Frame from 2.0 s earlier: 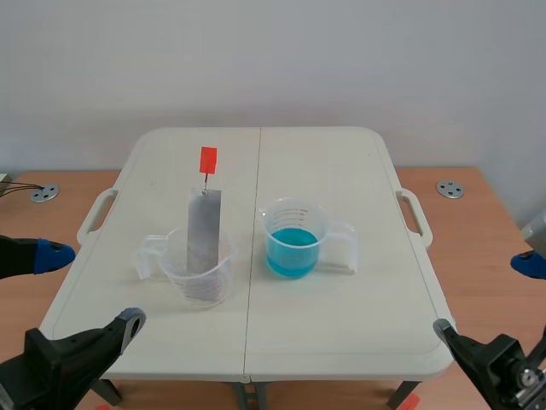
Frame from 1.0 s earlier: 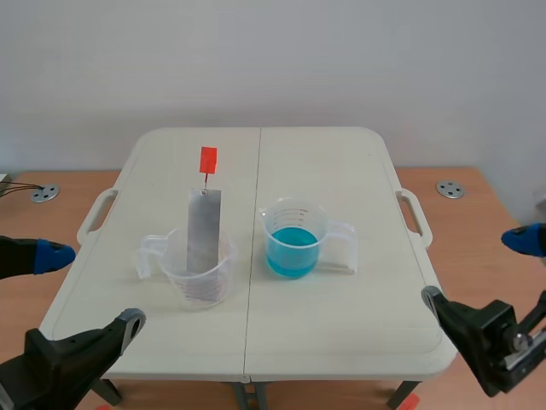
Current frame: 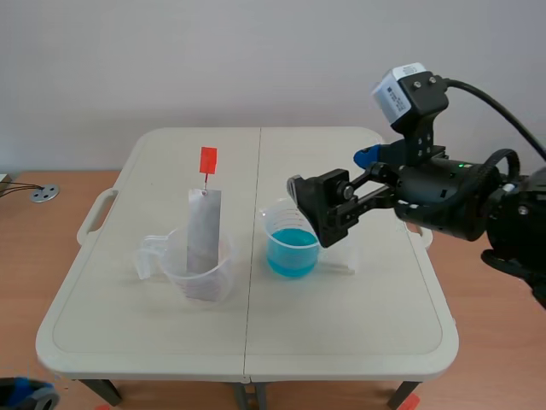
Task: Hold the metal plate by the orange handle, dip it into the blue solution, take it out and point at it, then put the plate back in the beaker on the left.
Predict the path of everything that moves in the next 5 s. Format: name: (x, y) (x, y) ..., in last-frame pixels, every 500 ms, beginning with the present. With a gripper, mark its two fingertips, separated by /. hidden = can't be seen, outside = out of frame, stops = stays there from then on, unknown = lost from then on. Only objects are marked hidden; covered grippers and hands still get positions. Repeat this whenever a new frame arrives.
metal plate with orange handle: (204, 231) (204, 231) (204, 231) (204, 231) (204, 230) (203, 230) (198, 228) (197, 216) (187, 206) (179, 185) (193, 158)
robot's left gripper: (50, 397)/(50, 397) outside outside outside outside outside outside outside outside stops
robot's right gripper: (299, 183)/(360, 162) (232, 164)/(289, 153) (190, 158)/(248, 150) (179, 153)/(229, 149) (195, 155)/(217, 153) (207, 155)/(208, 155) (188, 151)/(189, 151) (186, 140)/(188, 139) (175, 139)/(177, 139) (158, 120)/(160, 120) (152, 61)/(155, 60)

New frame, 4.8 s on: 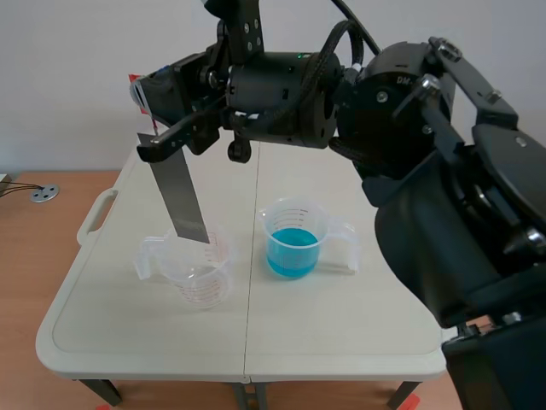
metal plate with orange handle: (171, 170) (227, 139) (275, 132) (301, 125) (299, 126) (299, 126) (299, 126) (298, 126) (298, 126) (297, 138) (296, 157)
robot's left gripper: outside outside outside (86, 229)/(86, 229) (171, 217)/(171, 217) (231, 209)/(231, 209) (270, 198)/(270, 198) (285, 206)/(285, 206) (285, 206)/(285, 206) (235, 204)/(235, 204) (99, 253)/(99, 253)
robot's right gripper: (143, 89)/(144, 89) (203, 49)/(204, 49) (273, 35)/(274, 34) (295, 33)/(296, 33) (295, 33)/(296, 33) (295, 33)/(296, 33) (295, 33)/(296, 32) (293, 31)/(294, 30) (293, 34)/(295, 33) (293, 34)/(295, 33) (293, 56)/(294, 55)

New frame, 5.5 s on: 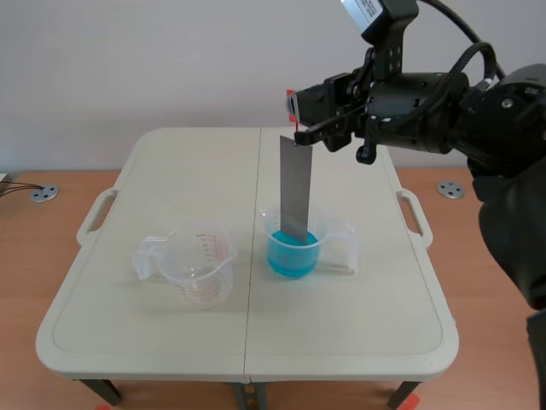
metal plate with orange handle: (295, 177) (297, 213) (293, 218) (293, 219) (293, 219) (293, 219) (293, 219) (292, 204) (292, 168) (299, 132) (308, 121)
robot's left gripper: outside outside outside outside outside outside outside outside outside outside (56, 244)/(56, 244)
robot's right gripper: (295, 103)/(296, 103) (293, 148)/(294, 148) (296, 157)/(297, 157) (296, 159)/(298, 158) (296, 159)/(298, 158) (296, 159)/(298, 158) (296, 159)/(298, 158) (294, 148)/(295, 148) (293, 97)/(294, 96) (306, 37)/(308, 36) (315, 28)/(316, 28)

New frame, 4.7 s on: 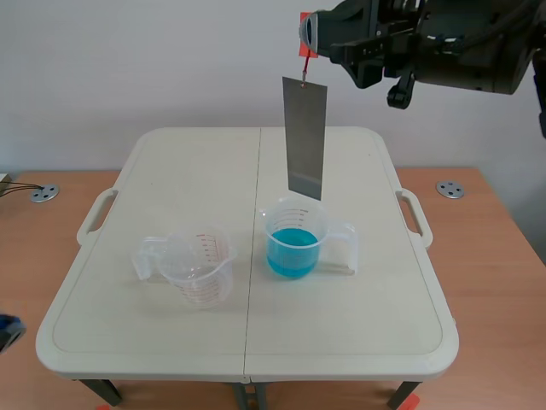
metal plate with orange handle: (305, 122) (308, 120) (308, 121) (308, 121) (307, 121) (308, 121) (305, 122) (302, 122) (289, 118) (233, 105) (162, 115)
robot's left gripper: (18, 327)/(18, 327) (94, 219)/(94, 219) (201, 214)/(201, 214) (255, 194)/(255, 194) (284, 195)/(284, 195) (282, 195)/(282, 195) (279, 204)/(279, 204) (189, 212)/(189, 212) outside outside outside
robot's right gripper: (312, 29)/(313, 29) (315, 28)/(316, 28) (315, 28)/(316, 28) (315, 29)/(316, 28) (315, 29)/(316, 29) (315, 29)/(316, 29) (315, 29)/(316, 29) (314, 28)/(316, 28) (288, 32)/(289, 32) outside outside

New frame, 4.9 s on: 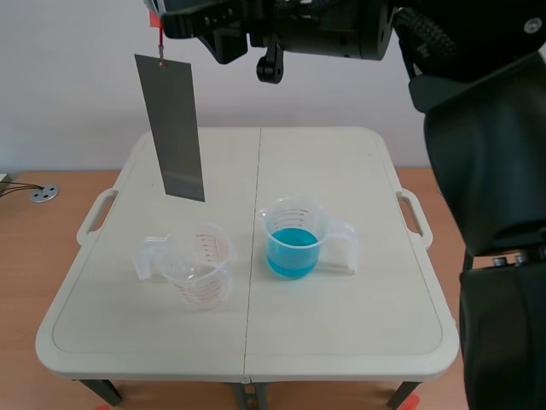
metal plate with orange handle: (171, 111) (134, 126) (143, 129) (153, 153) (165, 181) (179, 212) (195, 238) (199, 243) (191, 253) (181, 265) (173, 275)
robot's right gripper: outside (102, 4)/(105, 3) (104, 8)/(106, 7) (120, 52)/(122, 52) (141, 89)/(143, 88) (163, 136)/(165, 135) (187, 180)/(188, 180) (189, 182)/(191, 182) (165, 186)/(207, 171) (159, 159)/(224, 152) (186, 113)/(251, 106)

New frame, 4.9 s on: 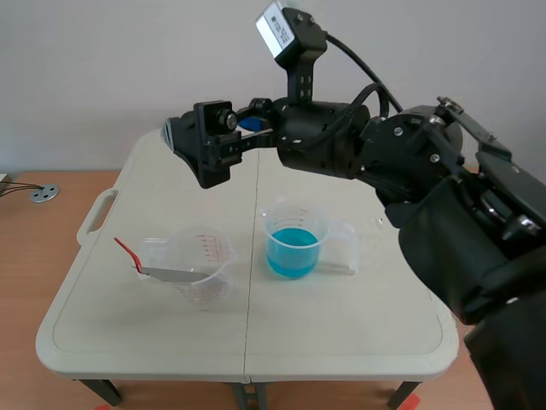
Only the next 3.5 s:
robot's left gripper: outside outside outside/(18, 305) (92, 202)/(150, 257) (131, 184)/(187, 242) (133, 179)/(189, 237) stops
robot's right gripper: (174, 128)/(239, 121) (284, 105)/(340, 94) (357, 183)/(403, 161) (390, 253)/(434, 224) (392, 268)/(435, 235) stops

